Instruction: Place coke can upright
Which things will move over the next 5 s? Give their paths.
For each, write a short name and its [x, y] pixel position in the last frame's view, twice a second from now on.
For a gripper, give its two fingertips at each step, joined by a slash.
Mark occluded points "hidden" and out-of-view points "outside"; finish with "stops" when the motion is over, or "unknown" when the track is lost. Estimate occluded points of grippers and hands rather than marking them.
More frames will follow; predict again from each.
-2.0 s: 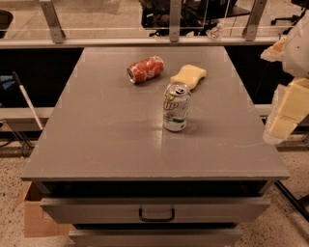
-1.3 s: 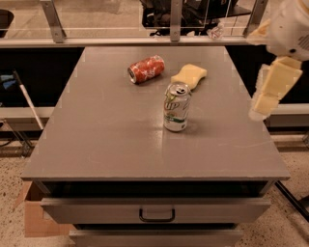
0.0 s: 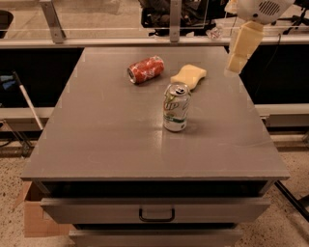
robot gripper: [230, 75]/[225, 9] [227, 77]/[223, 11] [224, 78]/[221, 13] [219, 79]/[215, 14] [210, 77]/[201, 11] [200, 74]/[187, 9] [187, 74]/[174, 10] [175, 77]/[162, 14] [164, 79]/[147, 18] [159, 81]/[137, 23] [155, 82]/[130, 28]

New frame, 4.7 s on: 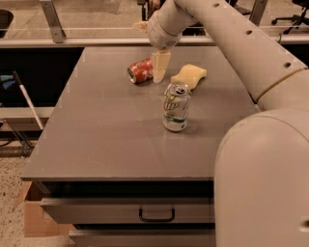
red coke can: [145, 69] [145, 69] [145, 69] [143, 69] [140, 68] [147, 41] [153, 20] [141, 28] [138, 35] [137, 44] [134, 51]
robot gripper: [157, 81]/[134, 25] [155, 83]/[129, 30] [149, 81]/[130, 48] [143, 77]/[132, 62] [141, 76]/[129, 61] [144, 48]/[136, 30] [147, 22]/[143, 11] [137, 25]/[137, 14] [135, 30]/[137, 20] [134, 41]/[136, 30] [132, 49]/[135, 37]

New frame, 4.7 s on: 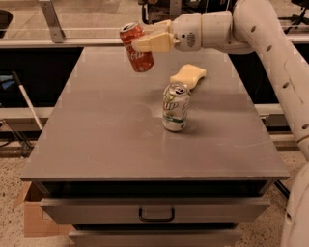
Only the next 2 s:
red coke can: [137, 47] [133, 53] [132, 57] [134, 62] [142, 70]
robot gripper: [133, 45]/[136, 33] [131, 51]/[134, 39] [130, 55]/[134, 43] [132, 60]/[135, 47] [139, 67]/[141, 54]

